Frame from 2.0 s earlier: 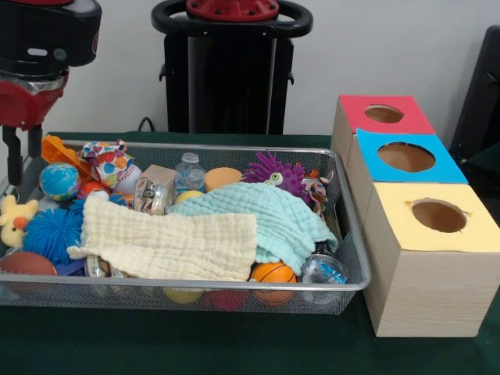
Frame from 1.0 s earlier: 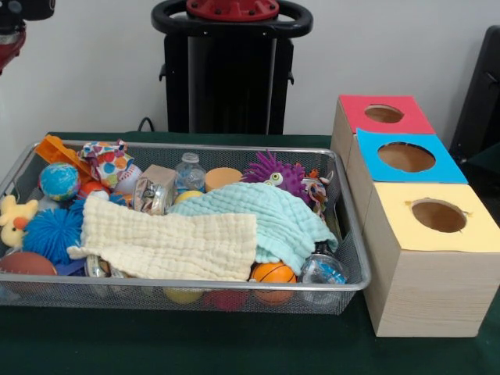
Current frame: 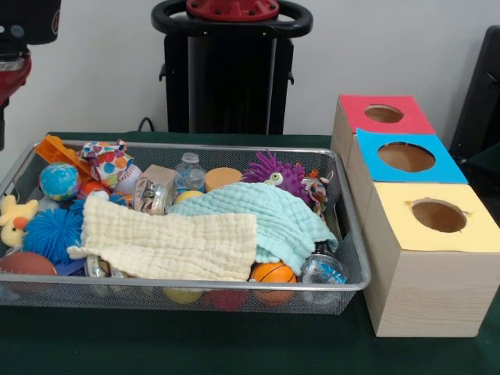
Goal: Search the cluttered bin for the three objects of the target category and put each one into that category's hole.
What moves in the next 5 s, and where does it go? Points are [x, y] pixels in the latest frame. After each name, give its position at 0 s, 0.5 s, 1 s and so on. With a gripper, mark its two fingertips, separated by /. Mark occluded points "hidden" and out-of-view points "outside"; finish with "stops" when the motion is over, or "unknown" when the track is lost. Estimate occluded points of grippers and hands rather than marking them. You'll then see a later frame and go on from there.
gripper: outside outside outside/[9, 151] [2, 183]/[16, 167] outside/[11, 175] outside/[9, 188] outside/[4, 190] outside/[4, 194] [11, 213]/[25, 197] [40, 219]/[51, 203] [51, 219]/[62, 203]

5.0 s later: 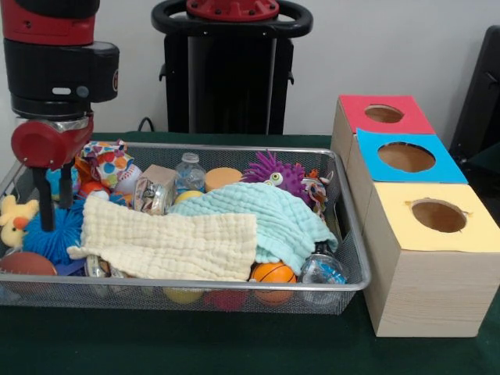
gripper: [49, 220]/[61, 204] [47, 216]/[60, 201] [22, 197]/[37, 182] [12, 196]/[27, 182] [32, 200]/[45, 186] [32, 203]/[43, 190] [15, 197]/[27, 184] [18, 201]/[30, 187] [33, 210]/[43, 195] [48, 216]/[56, 201] [46, 217]/[55, 202]

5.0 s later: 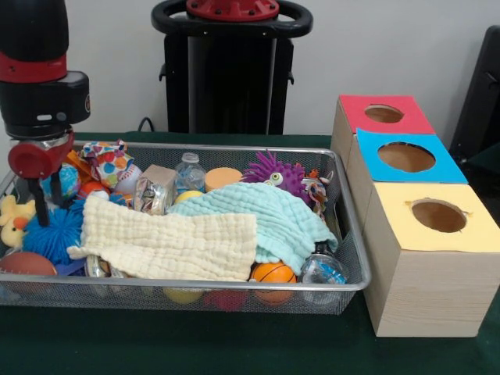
yellow plush duck: [14, 220] [14, 220] [14, 220] [14, 220] [14, 221] [14, 224] [12, 224] [9, 226] [5, 233] stops
gripper: [46, 217]/[54, 202] [36, 213]/[45, 198] [19, 205]/[29, 191] [15, 203]/[24, 189] [21, 208]/[30, 193] [22, 215]/[31, 200] [14, 215]/[23, 201] [8, 218]/[17, 203] [5, 232]/[13, 217] [7, 235]/[12, 228] [10, 233]/[10, 233]

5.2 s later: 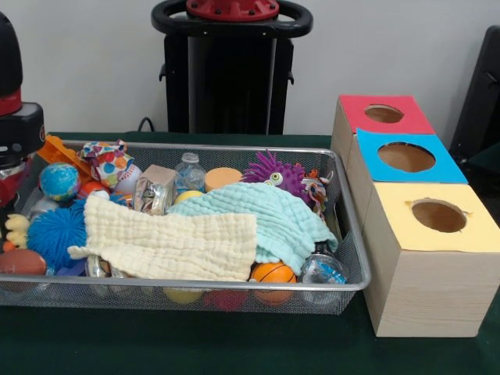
yellow plush duck: [6, 234] [5, 230] [2, 221] [0, 212] [0, 204] [0, 200] [1, 193] [8, 187] [21, 184] [41, 179] [57, 174]
gripper: [10, 232]/[10, 232] [8, 228]/[8, 228] outside outside outside outside outside outside [13, 180]/[13, 180] [27, 175]/[27, 174] [51, 171]/[51, 170]

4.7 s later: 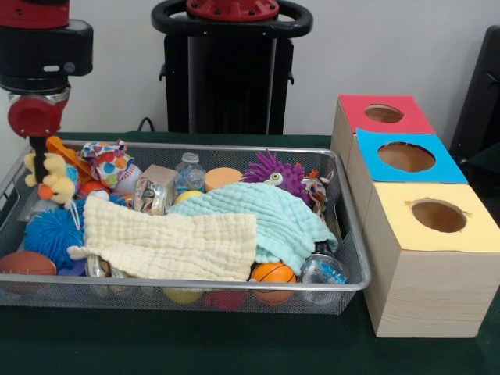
yellow plush duck: [51, 177] [61, 172] [79, 160] [97, 152] [117, 143] [151, 137] [161, 134] [148, 128] [152, 115] [191, 106] [222, 98]
gripper: [41, 174]/[41, 173] [52, 169]/[52, 168] [66, 157]/[66, 156] [86, 149]/[86, 148] [104, 140]/[104, 139] [139, 133]/[139, 133] [150, 132]/[150, 131] [137, 125]/[137, 125] [142, 111]/[141, 110] [180, 103]/[179, 102] [208, 95]/[207, 95]

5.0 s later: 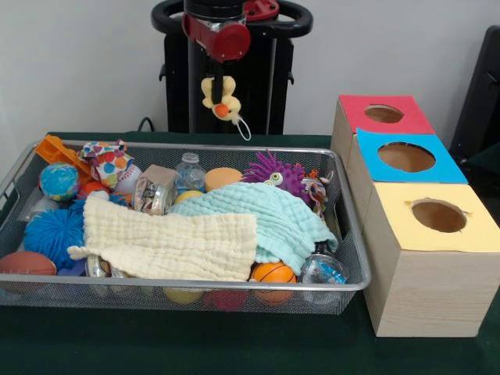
yellow plush duck: [222, 98] [235, 93] [244, 91] [239, 88] [230, 86] [242, 86] [291, 87] [320, 91] [316, 97] [307, 149] [311, 159]
gripper: [208, 95]/[207, 95] [225, 89]/[224, 89] [233, 88]/[233, 88] [238, 86]/[237, 85] [215, 82]/[214, 82] [227, 83]/[227, 83] [285, 84]/[284, 84] [308, 88]/[308, 88] [303, 94]/[303, 94] [305, 102]/[290, 94] [341, 100]/[323, 92]

